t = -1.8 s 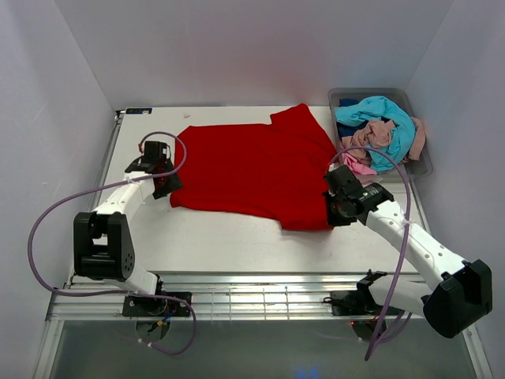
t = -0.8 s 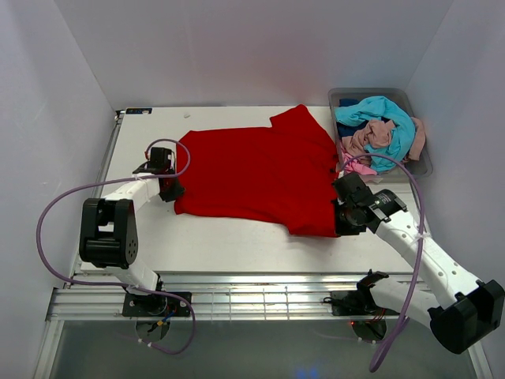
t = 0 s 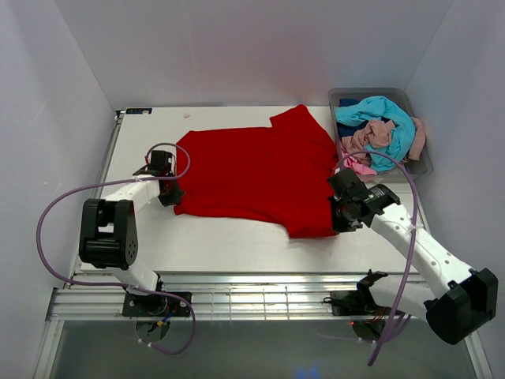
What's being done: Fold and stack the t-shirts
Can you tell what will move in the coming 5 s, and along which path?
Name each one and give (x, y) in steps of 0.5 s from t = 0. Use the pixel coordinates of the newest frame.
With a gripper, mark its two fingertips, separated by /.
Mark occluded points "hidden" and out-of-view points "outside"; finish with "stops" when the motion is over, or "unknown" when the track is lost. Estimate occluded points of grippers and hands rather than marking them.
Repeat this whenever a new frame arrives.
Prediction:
red t-shirt: (262, 172) (263, 171) (263, 171) (263, 170) (262, 167) (261, 164) (261, 161) stops
robot's left gripper: (178, 201)/(178, 201) (170, 197)/(180, 192) (173, 206)/(177, 204) (175, 200)/(175, 200) (171, 182)/(171, 182) (171, 175)/(171, 175) (171, 172)/(171, 172) (173, 174)/(173, 174) (161, 175)/(181, 167) (171, 167)/(192, 158) (210, 184)/(210, 184)
robot's right gripper: (336, 230)/(336, 230) (326, 204)/(326, 204) (327, 208)/(327, 208) (326, 206)/(326, 206) (328, 180)/(328, 180) (327, 161)/(327, 161) (332, 142)/(332, 142) (329, 152)/(329, 152) (332, 152)/(336, 151) (329, 167)/(336, 166) (324, 187)/(324, 187)

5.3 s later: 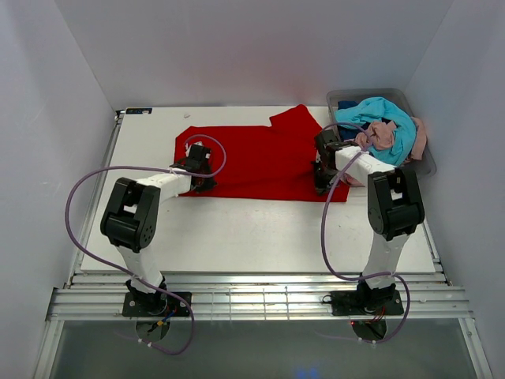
red t-shirt: (261, 159) (254, 169) (251, 179) stops
robot's left gripper: (210, 187)/(210, 187) (195, 203)/(195, 203) (185, 203)/(185, 203) (246, 180)/(251, 179) (270, 208)/(274, 208) (270, 215)/(272, 215) (270, 215)/(272, 215) (270, 216)/(272, 216) (270, 216)/(271, 216) (275, 212)/(288, 212) (289, 204)/(308, 206)
robot's right gripper: (319, 194)/(319, 194) (311, 208)/(311, 208) (300, 215)/(306, 214) (279, 172)/(285, 171) (283, 178)/(289, 177) (281, 182)/(288, 180) (281, 184)/(284, 183) (278, 172)/(278, 172) (275, 175)/(275, 175) (270, 168)/(290, 164) (303, 163)/(317, 162)

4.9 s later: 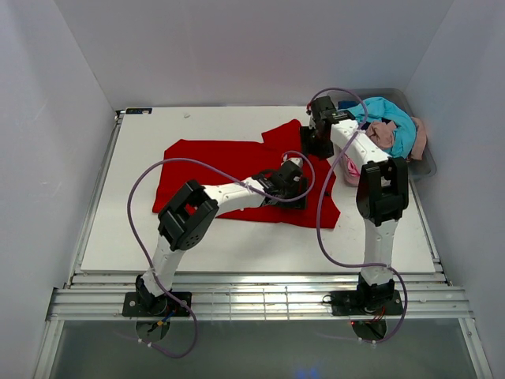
robot's left gripper: (288, 205)/(307, 207) (288, 204)/(307, 206) (288, 204)/(306, 206) (288, 205)/(306, 206) (281, 201)/(303, 203) (280, 172)/(280, 172) (250, 200)/(250, 200) (243, 206)/(243, 206) (242, 205)/(242, 205) (224, 150)/(237, 148) (175, 178)/(175, 178)
robot's right gripper: (303, 160)/(318, 159) (301, 175)/(315, 174) (306, 184)/(312, 184) (307, 166)/(307, 165) (305, 166)/(321, 163) (309, 161)/(309, 161) (301, 200)/(301, 200) (311, 210)/(311, 210) (316, 212)/(316, 212) (312, 181)/(313, 181) (287, 199)/(287, 199)

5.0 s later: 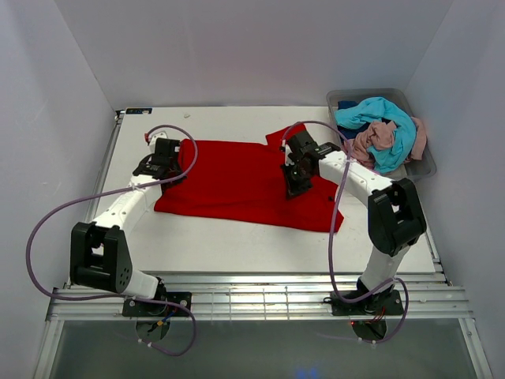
red t-shirt: (254, 181) (254, 181) (246, 182) (241, 184) (241, 188) (245, 195) stops
robot's left gripper: (176, 178)/(176, 178) (172, 194)/(172, 194) (160, 206)/(160, 206) (157, 212)/(157, 212) (156, 215)/(156, 215) (157, 216)/(157, 216) (145, 152)/(165, 141) (150, 161)/(170, 152) stops
robot's right gripper: (288, 198)/(288, 198) (282, 208)/(282, 208) (284, 211)/(284, 211) (288, 214)/(288, 214) (291, 221)/(291, 221) (298, 229)/(298, 229) (282, 135)/(288, 134) (295, 140)/(307, 139) (292, 143)/(304, 142) (293, 140)/(301, 139) (294, 143)/(294, 143)

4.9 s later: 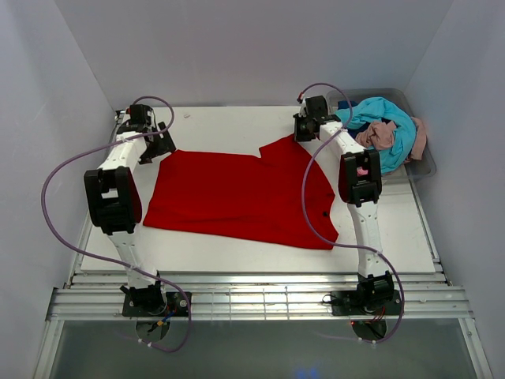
red t-shirt: (245, 195) (245, 196) (245, 196) (245, 197) (241, 196) (241, 203) (240, 208) stops
robot's left gripper: (152, 161)/(172, 152) (157, 153)/(175, 145) (171, 157)/(186, 152) (180, 156)/(180, 156) (172, 146)/(172, 146) (170, 165)/(170, 165) (162, 174)/(162, 174) (158, 185)/(167, 184) (151, 180)/(172, 176) (219, 174)/(219, 174) (222, 185)/(222, 185)
robot's right gripper: (294, 141)/(294, 141) (294, 150)/(294, 150) (292, 149)/(292, 149) (292, 153)/(292, 153) (294, 153)/(294, 153) (296, 172)/(296, 172) (297, 178)/(297, 178) (303, 200)/(303, 200) (306, 210)/(316, 208) (285, 195)/(293, 194) (268, 190)/(275, 188)

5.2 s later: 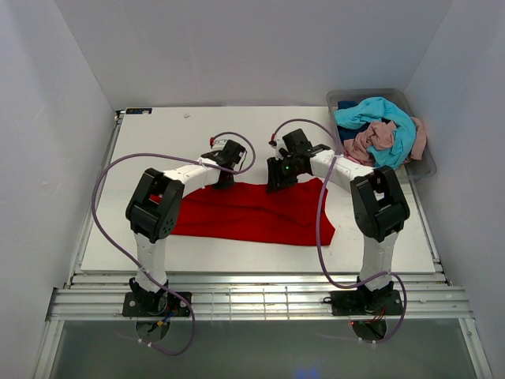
red t-shirt: (239, 212) (239, 212) (239, 214) (238, 215) (238, 215) (238, 215) (238, 215) (238, 215) (239, 212) (245, 207) (250, 203)
robot's left gripper: (221, 186)/(221, 186) (220, 188)/(220, 188) (217, 191)/(217, 191) (217, 191)/(217, 191) (216, 192)/(216, 192) (215, 193)/(215, 193) (215, 193)/(215, 193) (216, 187)/(216, 187) (240, 193)/(240, 193) (248, 199)/(248, 199) (202, 166)/(227, 160)
robot's right gripper: (267, 191)/(273, 190) (270, 199)/(271, 198) (270, 212)/(270, 212) (265, 231)/(270, 229) (279, 201)/(279, 201) (293, 217)/(293, 217) (297, 230)/(297, 230) (294, 210)/(294, 210) (300, 211)/(300, 211) (309, 195)/(309, 195) (300, 171)/(302, 171)

